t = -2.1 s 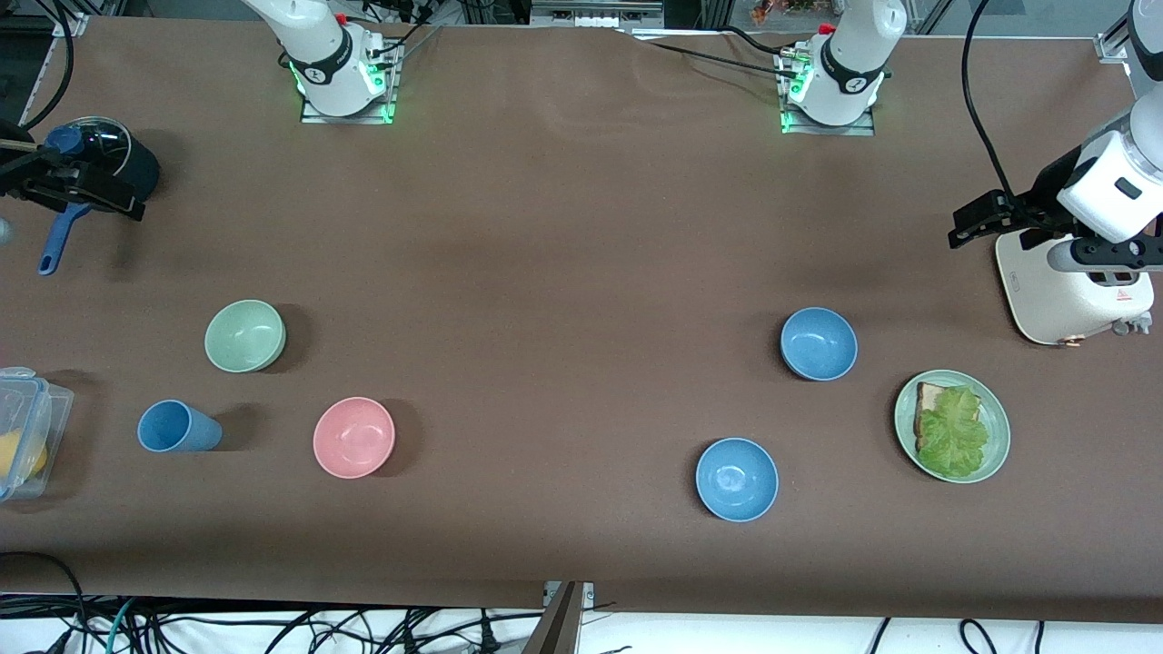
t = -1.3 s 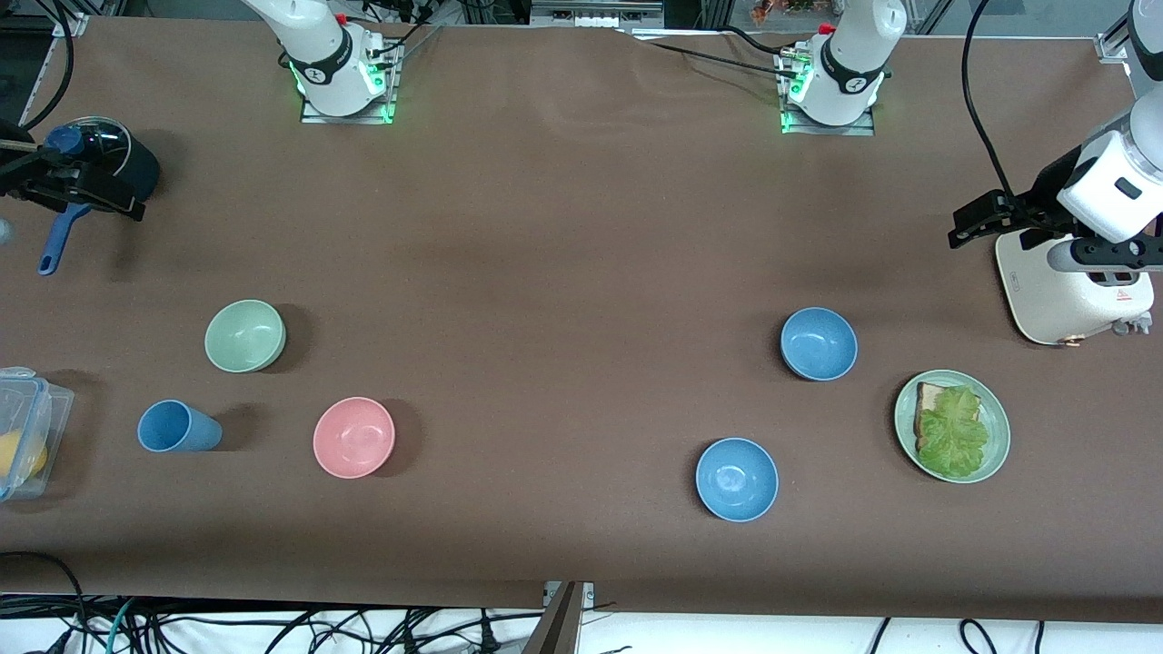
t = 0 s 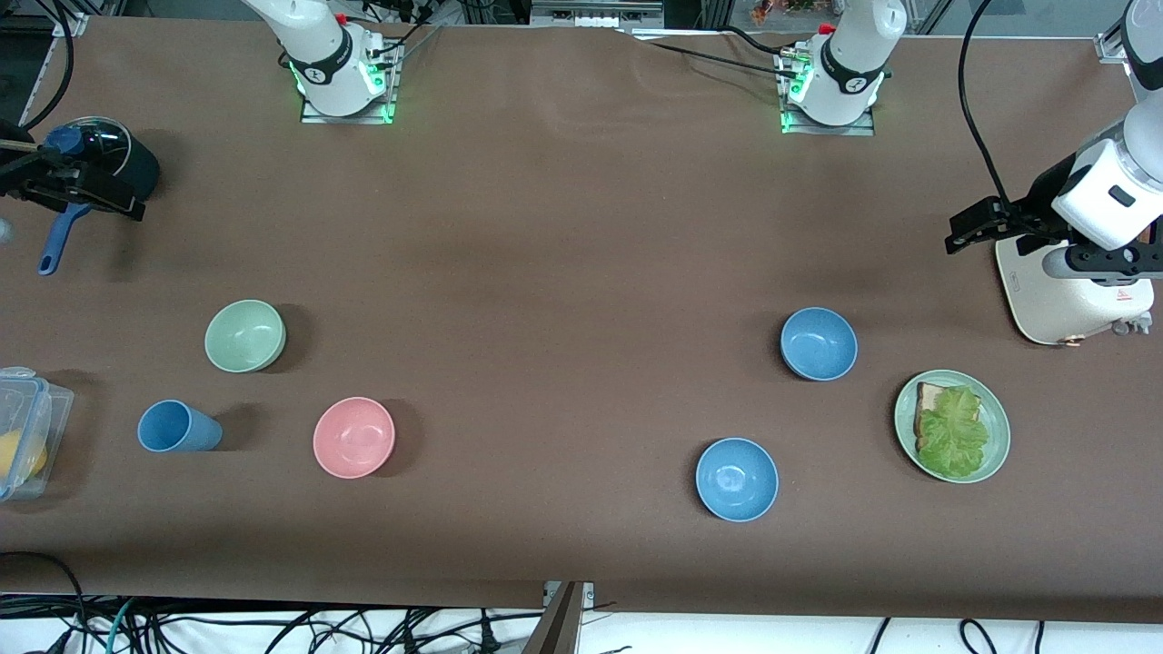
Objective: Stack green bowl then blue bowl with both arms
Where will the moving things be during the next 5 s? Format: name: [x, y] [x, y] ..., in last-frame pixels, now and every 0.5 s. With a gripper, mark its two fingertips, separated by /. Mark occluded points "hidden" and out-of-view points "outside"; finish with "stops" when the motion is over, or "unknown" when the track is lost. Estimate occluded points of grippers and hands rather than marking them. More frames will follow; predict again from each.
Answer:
robot's right gripper: [68, 206]/[138, 214] [68, 206]/[138, 214] [68, 206]/[138, 214] [68, 206]/[138, 214] [73, 215]/[142, 224] [55, 256]/[124, 268] [97, 311]/[153, 318] [151, 318]/[201, 323] [173, 322]/[221, 325] [192, 330]/[225, 331] [214, 336]/[217, 336]

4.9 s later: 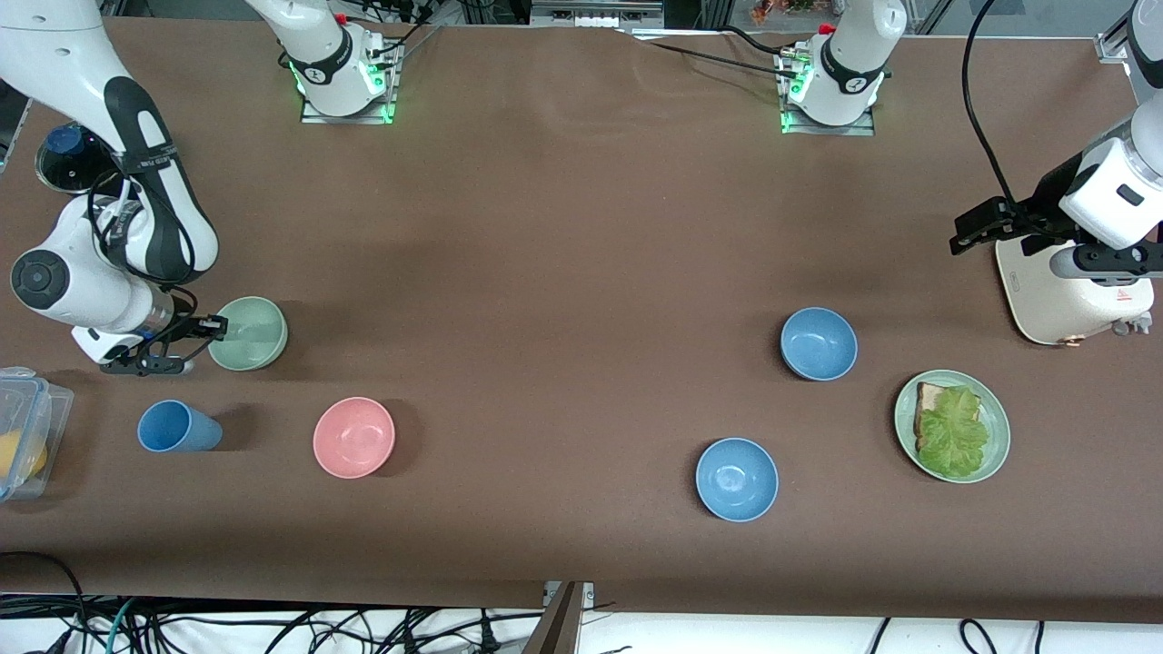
green bowl: [247, 334] [251, 338] [306, 335] [399, 323] [491, 311] [537, 314] [566, 309] [569, 306] stops
robot's right gripper: [214, 335]/[218, 335] [216, 338]/[218, 338] [268, 331]/[270, 331] [387, 316]/[390, 316] [456, 304]/[458, 304] [504, 304]/[506, 305] [533, 299]/[536, 300] [539, 294]/[542, 295] [525, 304]/[549, 312] [404, 341]/[460, 343] [205, 351]/[271, 347]

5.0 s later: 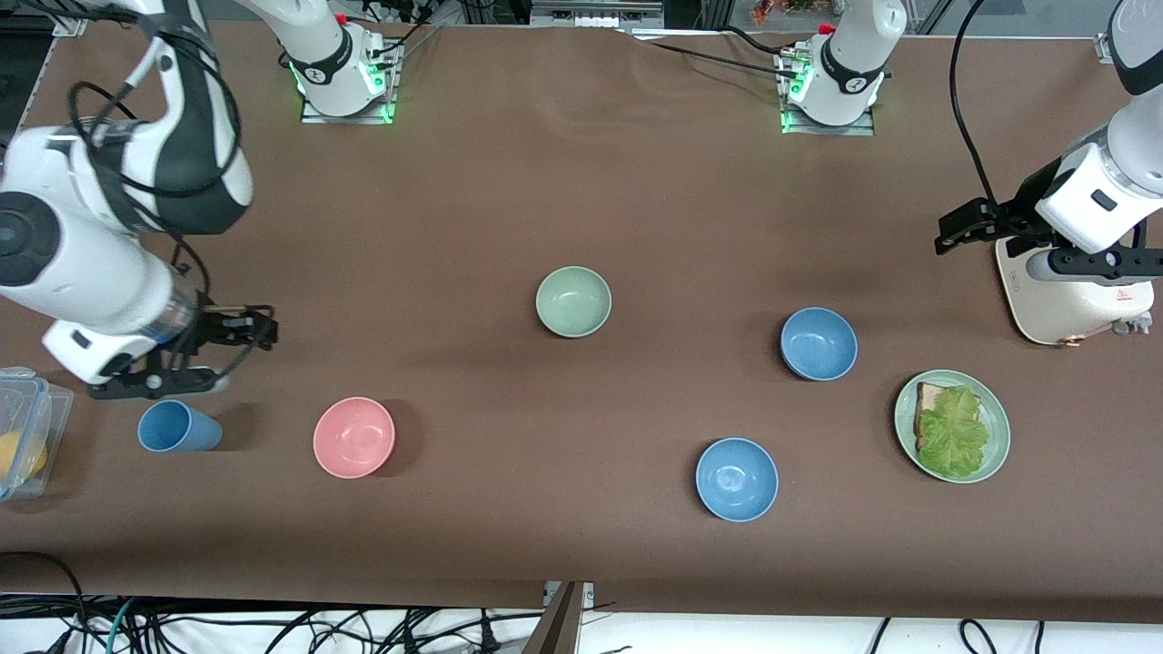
blue bowl: [818, 343] [818, 343] [818, 343] [818, 343] [818, 343] [816, 342] [820, 342] [742, 337] [637, 333] [587, 304] [579, 299]
robot's left gripper: [938, 248]/[1003, 249] [900, 296]/[959, 296] [856, 339]/[908, 341] [833, 347]/[880, 359] [835, 348]/[858, 354] [845, 353]/[848, 354] [863, 356]/[866, 357] [779, 347]/[782, 348] [672, 343]/[675, 344] [621, 307]/[624, 308] [615, 301]/[617, 301]
robot's right gripper: [196, 348]/[263, 344] [99, 288]/[170, 292] [59, 251]/[135, 254] [26, 230]/[102, 237] [35, 229]/[111, 234] stops

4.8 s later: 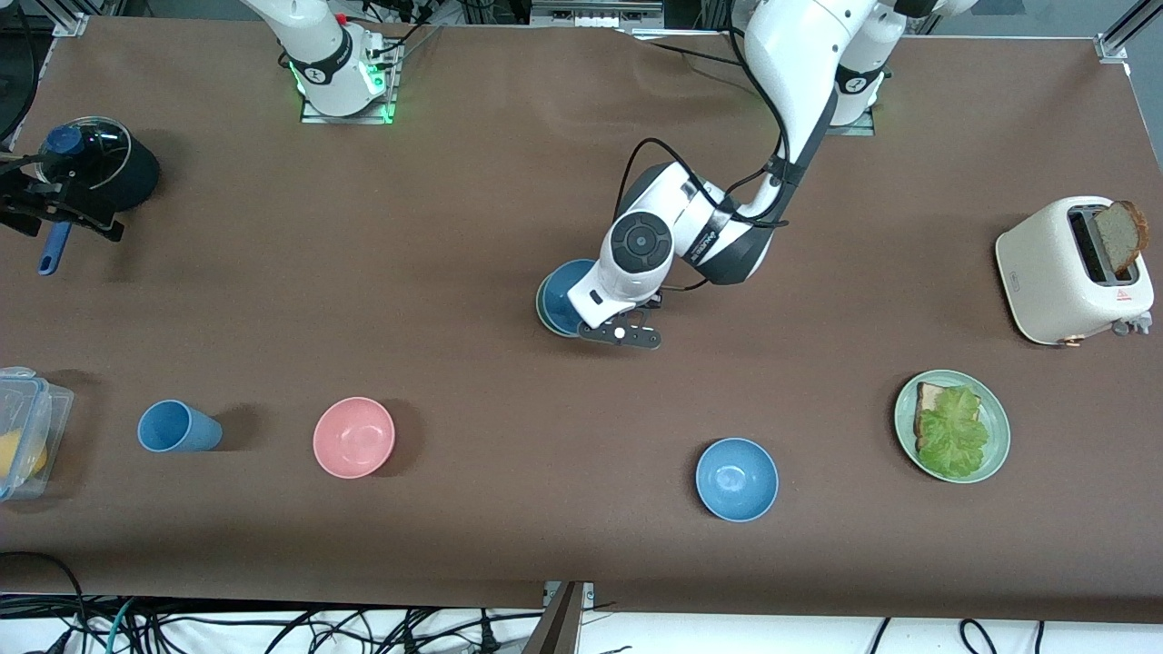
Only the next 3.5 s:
robot's left gripper: [616, 302]/[618, 302] [612, 301]/[616, 301] [595, 300]/[631, 306] [636, 302]/[692, 305] [749, 290]/[814, 281] [877, 259]/[946, 259] [925, 225]/[992, 227] [936, 224]/[1002, 225]

